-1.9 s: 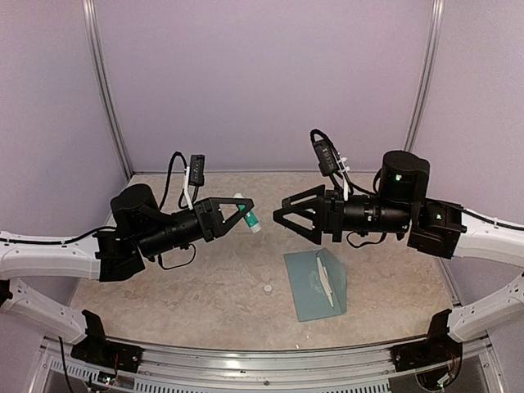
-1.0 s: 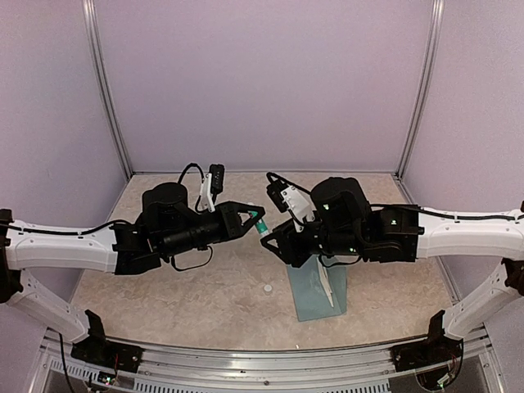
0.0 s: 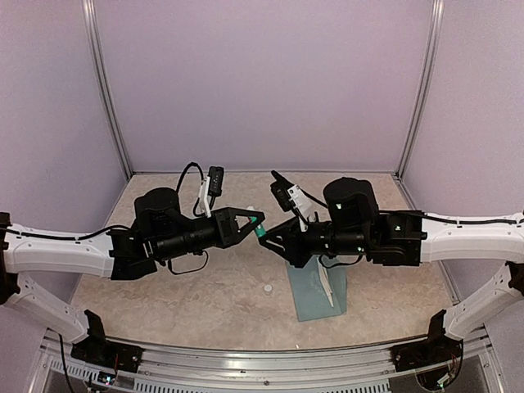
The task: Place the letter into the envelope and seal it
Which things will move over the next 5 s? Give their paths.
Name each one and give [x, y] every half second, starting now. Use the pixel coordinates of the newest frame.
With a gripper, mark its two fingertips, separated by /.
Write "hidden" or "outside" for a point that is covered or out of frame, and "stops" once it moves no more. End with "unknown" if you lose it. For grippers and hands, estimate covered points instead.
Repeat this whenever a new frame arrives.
green and white glue stick: [257, 226] [252, 233] [250, 232] [250, 210] [254, 211] [256, 213] [258, 216] [259, 218] [255, 228] [256, 236] [256, 228]
robot's left gripper: [259, 217]/[263, 216] [256, 225]/[254, 228] [256, 223]/[255, 227] [252, 199]/[254, 199] [255, 200]/[258, 200] [257, 203]/[260, 203] [260, 206]/[263, 206] [263, 206]/[266, 208] [262, 216]/[260, 221] [260, 221]/[260, 226] [259, 213]/[259, 218]
robot's right gripper: [261, 239]/[265, 236] [256, 255]/[255, 252] [270, 246]/[267, 229] [253, 239]/[270, 223] [252, 236]/[267, 222] [255, 237]/[265, 227] [256, 238]/[266, 228] [258, 240]/[262, 235] [252, 261]/[251, 256] [261, 263]/[250, 241] [257, 240]/[255, 234]

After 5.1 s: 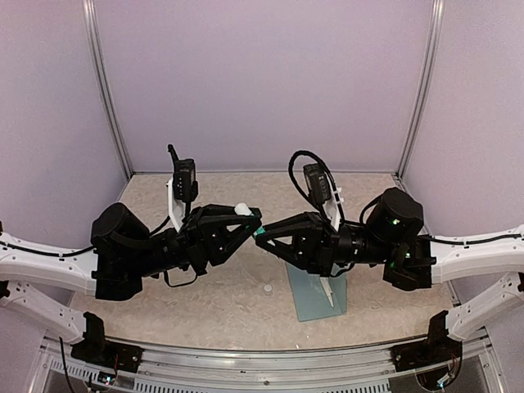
green and white glue stick: [256, 226] [268, 219] [268, 243] [265, 233] [263, 224] [261, 216] [264, 219] [281, 225] [321, 246] [328, 264] [327, 278]
robot's left gripper: [259, 213]/[259, 220] [250, 195]/[261, 203] [256, 227]/[265, 231] [262, 241]/[264, 242] [254, 228]/[254, 228] [257, 212]/[256, 213] [261, 216]/[261, 217] [260, 211]/[262, 215] [279, 233]/[290, 235] [298, 250]/[308, 252] [301, 265]/[310, 268]
robot's right gripper: [258, 237]/[257, 233] [272, 232]/[273, 228] [272, 252]/[273, 247] [270, 255]/[271, 250] [282, 247]/[290, 226] [274, 225]/[277, 216] [268, 220]/[268, 216] [274, 219]/[275, 217] [318, 244]/[323, 242] [326, 264]/[331, 263] [322, 281]/[327, 280]

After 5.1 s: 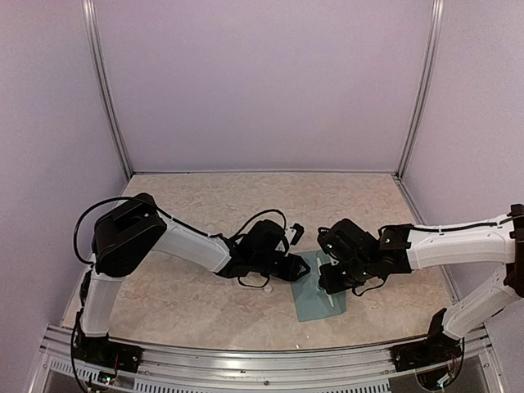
green and white glue stick: [327, 281] [327, 282] [326, 281] [327, 279] [328, 277] [329, 277] [326, 282] hidden hidden [321, 245] [332, 218]
robot's left gripper: [300, 268]/[309, 270] [300, 268]/[308, 270] [300, 268]/[307, 270] [300, 268]/[307, 270] [299, 267]/[307, 270] [299, 267]/[306, 269] [299, 267]/[306, 269] [298, 266]/[306, 268] [298, 266]/[305, 268] [294, 264]/[303, 266] [279, 211]/[299, 207]
robot's right gripper: [322, 282]/[326, 281] [322, 284]/[327, 283] [321, 279]/[326, 278] [318, 270]/[322, 269] [322, 259]/[327, 258] [323, 279]/[328, 278] [321, 283]/[325, 282] [316, 277]/[321, 276] [314, 269]/[319, 268] [316, 258]/[321, 257] [330, 201]/[334, 201]

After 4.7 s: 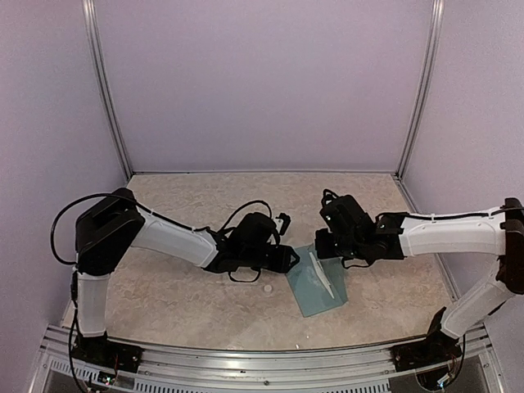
green and white glue stick: [321, 245] [337, 205] [326, 196] [317, 195] [308, 194] [297, 195] [299, 210] [298, 211] [295, 207] [294, 206] [282, 232]
robot's left gripper: [287, 257]/[298, 260] [279, 200]/[297, 190] [307, 195]/[316, 178] [311, 190]/[315, 182] [308, 187]/[310, 184] [292, 181]/[295, 180] [301, 200]/[303, 201] [303, 203]/[310, 209] [308, 205]/[314, 209] [306, 202]/[309, 203] [288, 230]/[293, 230]
robot's right gripper: [319, 241]/[324, 240] [335, 199]/[339, 198] [326, 193]/[329, 191] [314, 196]/[318, 193] [310, 206]/[323, 195] [313, 220]/[322, 205] [302, 231]/[303, 224] [301, 228]/[301, 225] [295, 224]/[295, 221] [296, 224]/[299, 215] [333, 230]/[349, 231]

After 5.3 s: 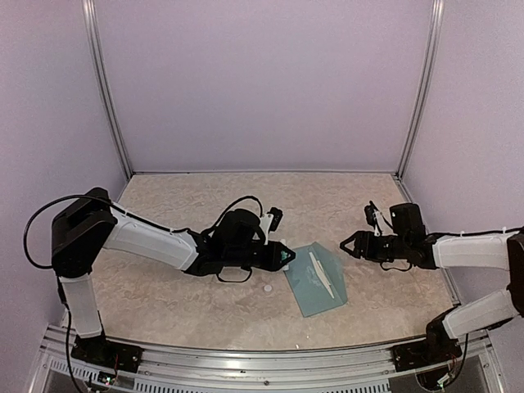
green and white glue stick: [283, 256] [285, 263] [287, 265] [287, 265] [287, 265] [287, 266] [296, 269] stops
teal envelope: [314, 279] [314, 279] [311, 280] [311, 280] [311, 280] [314, 289] [316, 291] [315, 292] [314, 292] stops
robot's left gripper: [288, 255]/[293, 255] [291, 263]/[296, 264] [290, 267]/[295, 267] [290, 267]/[295, 268] [290, 267]/[295, 268] [290, 267]/[295, 268] [295, 272]/[300, 272] [305, 272]/[309, 272] [304, 271]/[309, 271] stops
robot's right gripper: [341, 245]/[354, 249] [327, 261]/[337, 263] [312, 269]/[318, 270] [312, 275]/[312, 275] [308, 270]/[308, 270] [315, 282]/[315, 282] [316, 285]/[316, 286] [316, 286]/[316, 286] [321, 297]/[321, 297] [314, 294]/[314, 294] [309, 287]/[309, 287]

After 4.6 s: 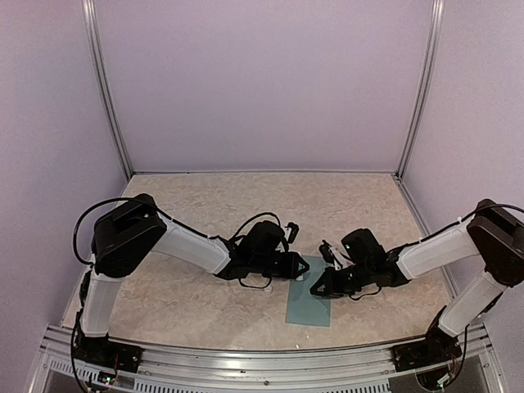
green and white glue stick: [299, 266] [299, 267] [299, 267] [299, 267] [299, 267] [296, 268] [288, 230] [293, 232] [297, 237] [299, 235] [297, 228]
robot's left gripper: [302, 269]/[307, 269] [302, 268]/[306, 269] [301, 269]/[306, 269] [301, 269]/[306, 269] [301, 269]/[306, 269] [300, 269]/[305, 269] [294, 234]/[299, 234] [307, 224]/[309, 226] [313, 237]/[315, 240] [310, 230]/[313, 240] [305, 223]/[307, 226]
robot's right gripper: [312, 292]/[312, 292] [309, 287]/[310, 287] [320, 291]/[320, 291] [316, 299]/[316, 299] [312, 290]/[312, 290] [310, 285]/[310, 285] [311, 251]/[319, 249] [308, 260]/[302, 249] [298, 261]/[293, 256] [298, 258]/[295, 255] [296, 251]/[294, 247]

